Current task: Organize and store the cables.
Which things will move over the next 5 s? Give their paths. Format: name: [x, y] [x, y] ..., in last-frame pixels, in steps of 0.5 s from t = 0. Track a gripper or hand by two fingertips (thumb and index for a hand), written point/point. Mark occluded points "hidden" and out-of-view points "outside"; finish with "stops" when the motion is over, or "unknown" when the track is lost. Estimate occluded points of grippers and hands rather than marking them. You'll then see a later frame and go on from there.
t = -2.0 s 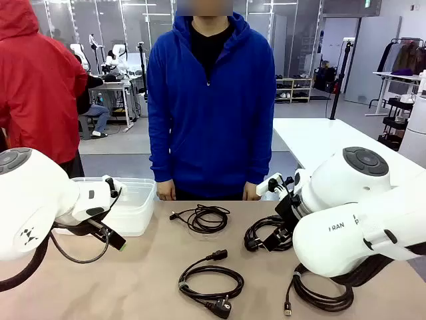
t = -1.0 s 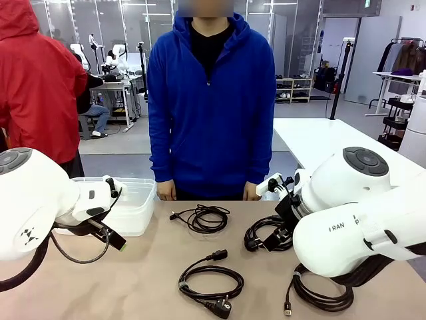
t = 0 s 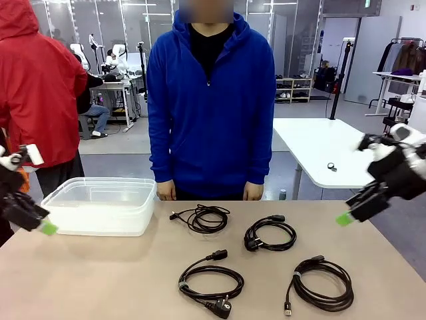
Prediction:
coiled black power cord: [270, 234] [270, 234] [270, 234] [268, 232] [269, 223] [264, 162] [258, 142] [283, 138] [296, 126] [298, 129] [293, 129]
looped velcro cable tie: [331, 165] [331, 165] [331, 165] [331, 165] [331, 165] [331, 165] [331, 165] [331, 165] [331, 165] [327, 155] [303, 128]
hand on the left: [174, 199]/[169, 201] [177, 195]/[172, 198] [185, 189]/[181, 191] [189, 189]/[185, 191] [186, 191]/[182, 194] [228, 171]/[224, 179] [269, 133]/[270, 138] [298, 135]/[300, 140] [329, 163]/[332, 165] [328, 151]/[326, 158] [303, 124]/[303, 129]
hand on the right: [244, 199]/[249, 201] [263, 190]/[268, 196] [253, 217]/[263, 225] [248, 224]/[257, 230] [254, 203]/[262, 211] [261, 149]/[269, 153] [259, 127]/[267, 132] [281, 124]/[291, 130] [295, 112]/[300, 117] [296, 114]/[300, 119] [292, 111]/[297, 117]
robot's left gripper: [49, 233]/[44, 216] outside outside outside outside outside outside [48, 234]/[46, 217] [111, 274]/[106, 251] [126, 278]/[117, 257] [138, 276]/[123, 259]
robot's right gripper: [354, 206]/[344, 222] outside outside stops

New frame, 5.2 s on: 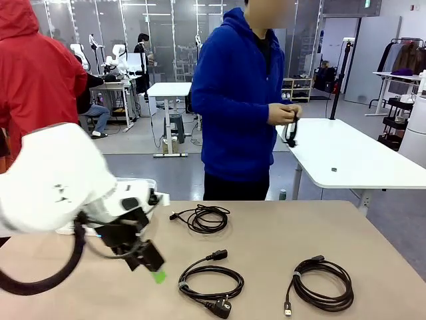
black power cord with grey tie: [212, 283] [212, 283] [212, 283] [212, 283] [212, 283] [212, 284] [211, 285] [212, 284] [213, 283] [203, 275] [170, 247]
coiled black power cord: [291, 129] [259, 141] [229, 148] [232, 145] [238, 144] [245, 143] [243, 139] [242, 139] [247, 139] [250, 138] [247, 139]
looped velcro cable tie: [294, 117] [254, 124] [222, 129] [228, 129] [236, 131] [241, 133] [241, 131] [247, 125] [250, 122] stops
hand on the left: [293, 113]/[294, 118] [254, 121]/[254, 127] [222, 125]/[221, 133] [229, 127]/[229, 134] [235, 129]/[236, 136] [239, 131]/[241, 137] [241, 129]/[238, 136] [246, 123]/[244, 129] [248, 120]/[246, 126] [249, 117]/[246, 125] [248, 117]/[241, 128]
hand on the right: [291, 109]/[296, 117] [257, 123]/[262, 128] [226, 129]/[232, 134] [233, 126]/[233, 134] [240, 125]/[240, 134] [248, 124]/[249, 133] [251, 117]/[249, 126] [251, 120]/[251, 127] [251, 120]/[254, 129] [254, 119]/[253, 127] [251, 118]/[250, 125]
robot's left gripper: [161, 279]/[138, 267] [199, 274]/[165, 271] [200, 279]/[164, 279] [202, 284]/[167, 288] [198, 289]/[163, 292] [194, 292]/[165, 294] [190, 291]/[168, 293] [188, 285]/[176, 287] [190, 284]/[184, 285] [180, 272]/[173, 273] [144, 228]/[138, 229]

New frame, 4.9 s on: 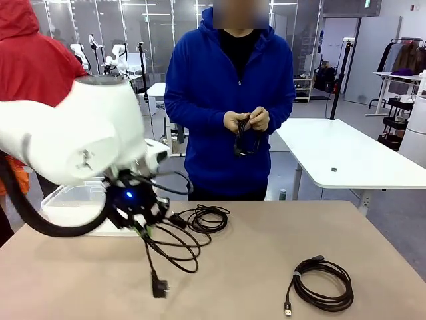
black power cord with grey tie: [173, 248] [158, 241] [142, 225] [110, 186] [100, 177] [107, 164] [102, 183] [95, 204] [94, 207] stops
coiled black power cord: [247, 137] [245, 145] [250, 145] [251, 143] [250, 141] [251, 137] [250, 133] [249, 132] [245, 135] [245, 137] [246, 139]
looped velcro cable tie: [247, 119] [249, 128] [255, 129] [256, 122] [255, 120] [254, 117] [251, 113] [250, 117] [251, 126] [254, 127] [256, 127]
hand on the left: [248, 115]/[240, 127] [248, 124]/[245, 133] [253, 128]/[250, 133] [255, 123]/[255, 129] [254, 120]/[255, 128] [254, 117]/[253, 124] [250, 114]/[250, 120] [250, 115]/[251, 121] [250, 124]/[251, 129] [253, 123]/[254, 130] [256, 121]/[257, 130]
hand on the right: [251, 116]/[250, 123] [253, 124]/[252, 133] [260, 127]/[259, 135] [259, 125]/[258, 132] [258, 123]/[256, 130] [257, 119]/[255, 126] [255, 115]/[252, 122] [253, 114]/[251, 120] [252, 123]/[253, 129] [255, 125]/[255, 132] [258, 125]/[257, 133]
robot's left gripper: [153, 237]/[146, 238] [131, 218]/[124, 217] [130, 213]/[124, 213] [90, 162]/[84, 162] [81, 161]/[77, 161] [91, 147]/[87, 147] [84, 165]/[79, 165] [82, 192]/[71, 192] [88, 187]/[70, 187] [92, 185]/[66, 185] [93, 186]/[66, 185]

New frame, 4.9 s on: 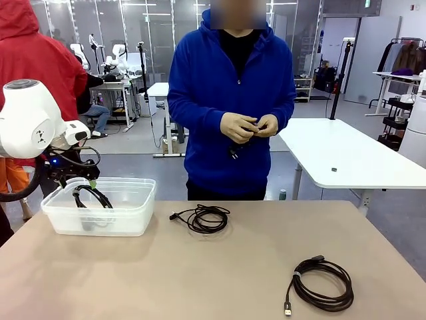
coiled black power cord: [246, 139] [246, 138] [247, 137] [248, 138] [251, 143] [257, 155] [269, 176] [281, 200] [292, 224] stops
looped velcro cable tie: [256, 127] [257, 128] [257, 129] [258, 132] [261, 138] [262, 155] [276, 184] [287, 210] [296, 235] stops
hand on the left: [256, 120]/[258, 130] [256, 123]/[256, 132] [255, 127]/[255, 134] [256, 131]/[255, 137] [259, 137]/[258, 143] [259, 153]/[257, 162] [260, 171]/[258, 183] [262, 184]/[257, 199] [262, 194]/[254, 211] [233, 197]/[226, 209] [205, 201]/[199, 208]
hand on the right: [258, 125]/[257, 133] [258, 126]/[257, 133] [257, 126]/[257, 133] [258, 129]/[258, 136] [260, 135]/[261, 144] [266, 150]/[268, 159] [281, 172]/[286, 182] [296, 186]/[305, 199] [311, 194]/[324, 211] [289, 182]/[297, 195] [267, 171]/[269, 179]
robot's left gripper: [93, 186]/[66, 185] [93, 186]/[66, 185] [93, 186]/[66, 185] [94, 185]/[67, 185] [88, 186]/[64, 188] [52, 190]/[34, 193] outside outside outside outside outside

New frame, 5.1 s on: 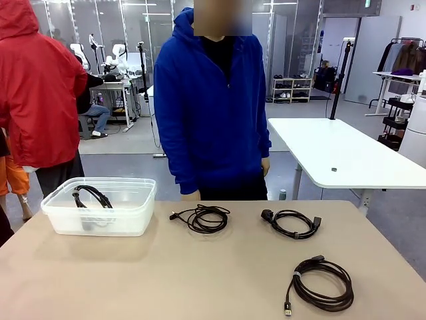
thin black coiled cable: [204, 219] [204, 219] [204, 219] [207, 210] [212, 191] [216, 145] [214, 123] [211, 121] [215, 125] [217, 128] [217, 128]
hand on the left: [199, 201]/[194, 207] [214, 201]/[205, 209] [229, 201]/[217, 211] [233, 196]/[221, 204] [233, 179]/[223, 182] [216, 138]/[207, 147] [207, 108]/[204, 125] [203, 116]/[206, 128] [208, 121]/[210, 133] [210, 124]/[212, 135] [211, 125]/[212, 134]
hand on the right: [262, 169]/[264, 175] [268, 174]/[268, 181] [274, 179]/[273, 187] [279, 180]/[277, 189] [276, 187]/[275, 194] [249, 169]/[244, 175] [220, 122]/[210, 132] [217, 117]/[215, 126] [213, 120]/[214, 131] [215, 121]/[215, 132] [222, 122]/[217, 130]
robot's right gripper: outside outside outside [354, 189]/[371, 205] [345, 187]/[359, 203] [344, 188]/[359, 203] [327, 197]/[342, 214] [296, 232]/[308, 253] [296, 233]/[308, 253] [302, 226]/[313, 246] [314, 213]/[323, 233]

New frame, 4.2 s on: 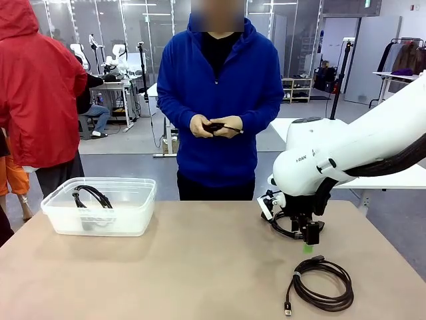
thin black coiled cable: [216, 127] [217, 128] [218, 128] [218, 129] [219, 129] [220, 126] [230, 125] [256, 125] [282, 126] [308, 126] [310, 128]
hand on the left: [210, 123]/[212, 135] [211, 124]/[212, 134] [211, 125]/[212, 133] [212, 126]/[213, 132] [217, 124]/[218, 130] [223, 122]/[220, 131] [234, 120]/[232, 128] outside outside outside outside
hand on the right: [211, 121]/[214, 133] [218, 121]/[216, 131] [224, 122]/[218, 129] [229, 123]/[219, 128] [225, 126]/[220, 131] [224, 124]/[222, 129] [236, 121]/[233, 125] [258, 120]/[257, 124] [280, 119]/[282, 124] [302, 119]/[306, 123] [307, 121]/[314, 126]
robot's right gripper: [297, 232]/[308, 253] [308, 220]/[318, 240] [318, 209]/[325, 228] [341, 202]/[345, 219] [344, 199]/[346, 216] [324, 196]/[327, 212] [302, 212]/[304, 227] [299, 222]/[300, 238] [300, 229]/[302, 244] [299, 235]/[301, 245] [298, 238]/[299, 242]

